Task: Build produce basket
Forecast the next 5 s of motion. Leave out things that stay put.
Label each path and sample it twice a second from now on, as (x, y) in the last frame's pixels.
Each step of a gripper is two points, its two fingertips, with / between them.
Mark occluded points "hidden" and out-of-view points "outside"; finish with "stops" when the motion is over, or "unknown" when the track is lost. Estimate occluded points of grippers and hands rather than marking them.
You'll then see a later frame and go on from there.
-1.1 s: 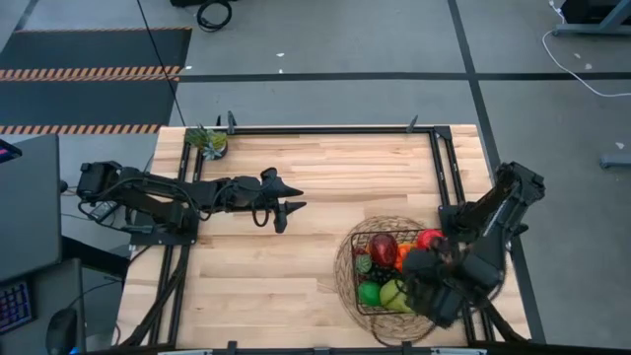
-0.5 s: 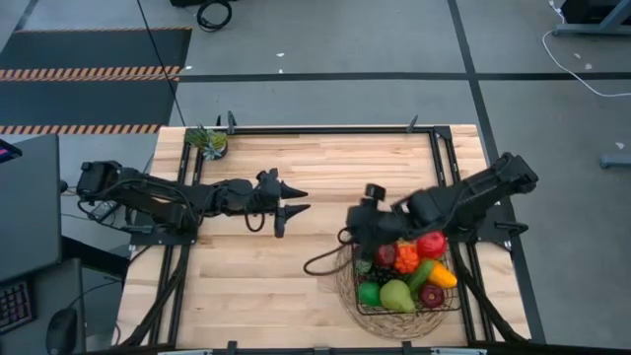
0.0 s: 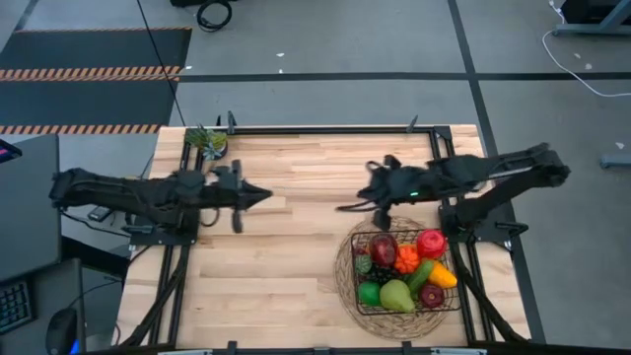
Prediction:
robot's left gripper: (274, 192)/(274, 193) (245, 193)/(245, 193) (243, 198)/(243, 198) (245, 201)/(245, 201) stops
robot's right gripper: (357, 197)/(358, 195) (385, 194)/(385, 194) (396, 200)/(396, 200) (391, 199)/(391, 198) stops

